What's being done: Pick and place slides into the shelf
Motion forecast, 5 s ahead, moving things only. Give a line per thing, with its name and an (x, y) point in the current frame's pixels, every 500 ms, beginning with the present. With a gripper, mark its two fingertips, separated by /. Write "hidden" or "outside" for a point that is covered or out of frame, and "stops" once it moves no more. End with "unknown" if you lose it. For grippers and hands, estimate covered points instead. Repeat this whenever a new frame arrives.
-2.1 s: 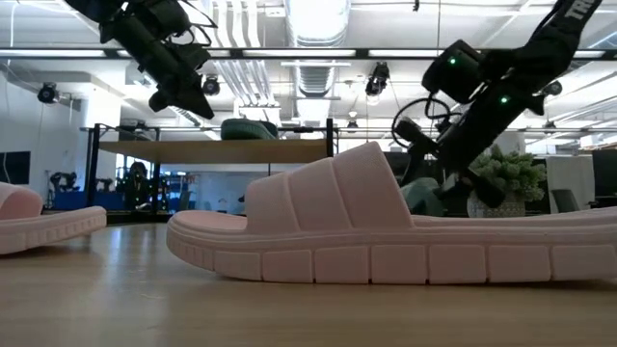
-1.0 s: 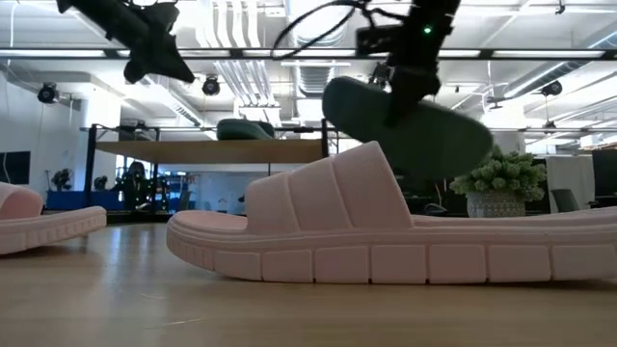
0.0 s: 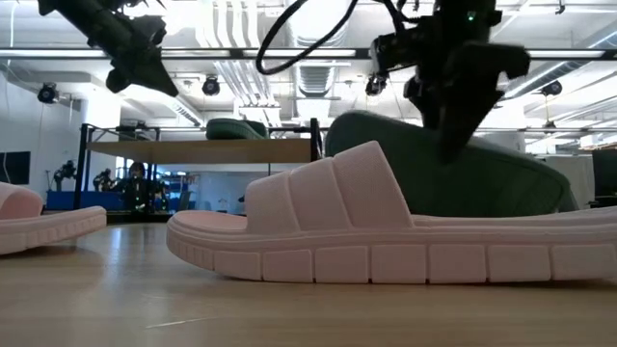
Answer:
green slide sandal: (448, 171) (484, 187) (484, 187) (480, 188) (479, 188) (471, 182) (411, 144) (324, 95) (253, 113) (227, 178) (225, 204)
robot's left gripper: (173, 93)/(174, 93) (172, 90)/(172, 90) (172, 88)/(172, 88) (171, 87)/(172, 87) (172, 88)/(172, 88) (173, 87)/(173, 87) (172, 84)/(172, 84) (173, 73)/(173, 73) (167, 75)/(167, 75) (153, 76)/(153, 76) (137, 79)/(137, 79)
robot's right gripper: (448, 167)/(435, 164) (497, 115)/(490, 131) (501, 158)/(514, 150) (498, 181)/(515, 170) (470, 146)/(498, 142) (504, 202)/(516, 189) (416, 113)/(416, 113) (333, 87)/(333, 87) (261, 148)/(261, 148) (226, 158)/(231, 154) (243, 59)/(262, 64)

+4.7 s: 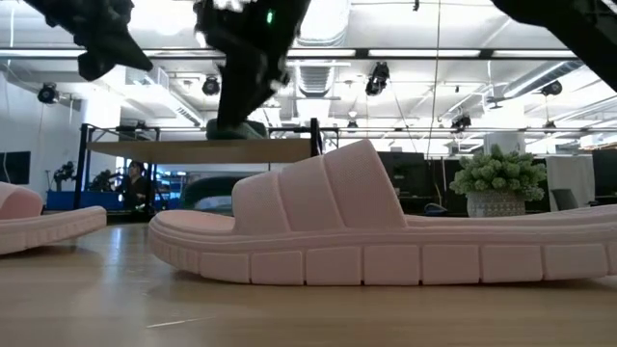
green slide sandal: (225, 204) (225, 204) (225, 204) (225, 204) (225, 204) (225, 204) (213, 207) (200, 211) (198, 210) (187, 148) (184, 28)
robot's left gripper: (148, 68)/(148, 68) (147, 84)/(147, 84) (209, 36)/(209, 36) (206, 65)/(206, 65) (213, 108)/(213, 108) (214, 132)/(221, 130) (196, 164)/(201, 170) (199, 180)/(206, 190) (216, 194)/(217, 196) (217, 152)/(217, 152) (190, 22)/(190, 22)
robot's right gripper: (223, 126)/(235, 125) (279, 35)/(297, 37) (308, 34)/(324, 34) (339, 47)/(350, 42) (375, 37)/(386, 33) (395, 33)/(406, 30) (393, 53)/(403, 48) (389, 76)/(398, 69) (388, 69)/(398, 63) stops

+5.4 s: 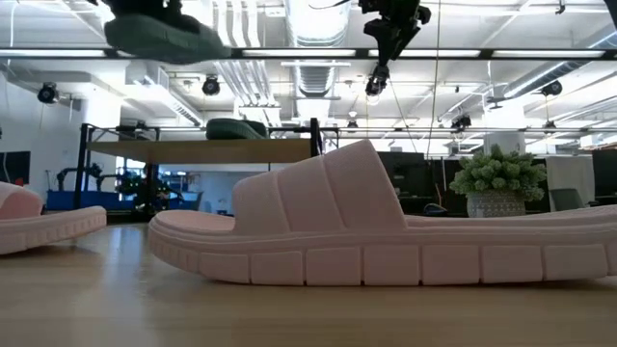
green slide sandal: (167, 39) (172, 98) (178, 122) (175, 124) stops
robot's left gripper: (162, 36)/(162, 36) (170, 95)/(170, 95) (182, 119)/(182, 119) (183, 114)/(189, 119) (166, 118)/(176, 125) (146, 108)/(156, 103) (142, 115)/(149, 107) (145, 96)/(152, 84) (150, 117)/(158, 110) (128, 124)/(138, 120) (119, 109)/(134, 107)
robot's right gripper: (382, 67)/(392, 61) (381, 66)/(392, 61) (380, 66)/(392, 61) (377, 65)/(389, 60) (375, 64)/(388, 60) (343, 68)/(356, 72) (294, 93)/(303, 98) (277, 103)/(279, 104) (275, 97)/(277, 98) (271, 99)/(272, 100) (265, 111)/(267, 112)

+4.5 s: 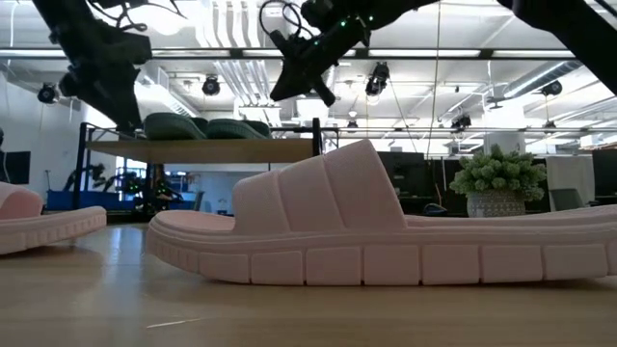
robot's left gripper: (128, 124)/(138, 120) (119, 109)/(134, 107) (127, 102)/(144, 96) (169, 91)/(180, 86) (156, 110)/(159, 109) (160, 133)/(160, 133) (171, 135)/(171, 135) (157, 112)/(157, 112) (147, 114)/(147, 114) (147, 131)/(147, 131) (154, 131)/(154, 131)
robot's right gripper: (271, 99)/(272, 100) (265, 111)/(267, 112) (267, 114)/(268, 115) (272, 123)/(273, 124) (272, 121)/(273, 122) (274, 124)/(275, 125) (275, 124)/(276, 125) (281, 125)/(282, 126) (271, 137)/(272, 138) (269, 141)/(270, 141) (270, 142)/(271, 143)

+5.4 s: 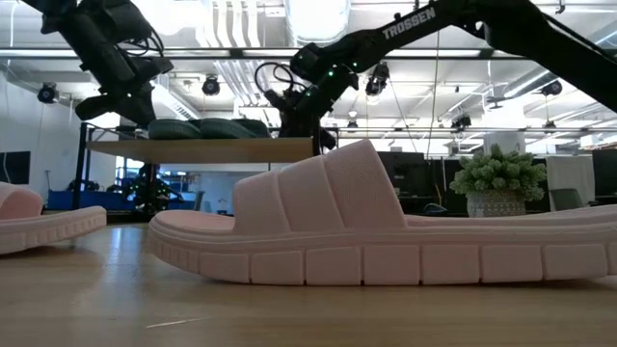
robot's left gripper: (154, 131)/(154, 131) (152, 121)/(152, 121) (157, 89)/(157, 89) (168, 55)/(168, 55) (206, 50)/(206, 50) (152, 62)/(152, 62) (47, 68)/(47, 68) (31, 93)/(31, 93) outside outside outside
robot's right gripper: (273, 150)/(274, 151) (275, 133)/(276, 134) (294, 104)/(295, 105) (314, 95)/(315, 97) (315, 68)/(316, 70) (388, 83)/(389, 85) (418, 115)/(419, 118) (362, 116)/(363, 119) (296, 136)/(298, 138) (310, 149)/(312, 151) (308, 138)/(309, 140)

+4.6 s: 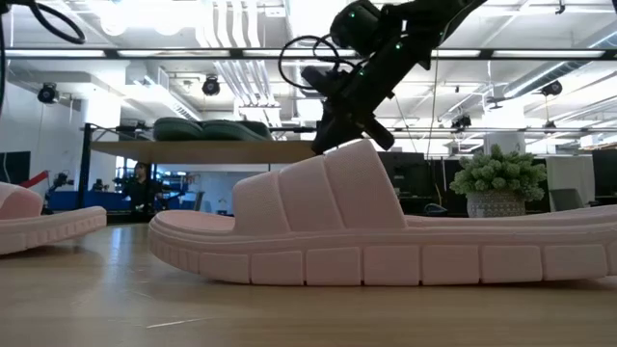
pink slide sandal: (21, 222) (21, 222) (21, 222) (21, 222) (33, 222) (71, 218) (96, 211) stops
robot's left gripper: outside outside outside outside outside (114, 192)/(117, 190) (154, 173)/(161, 166) (120, 196)/(147, 178) (77, 157)/(89, 130) (16, 183)/(17, 183) (42, 208)/(42, 208)
robot's right gripper: (312, 152)/(314, 153) (314, 137)/(316, 139) (354, 130)/(363, 137) (363, 133)/(382, 147) stops

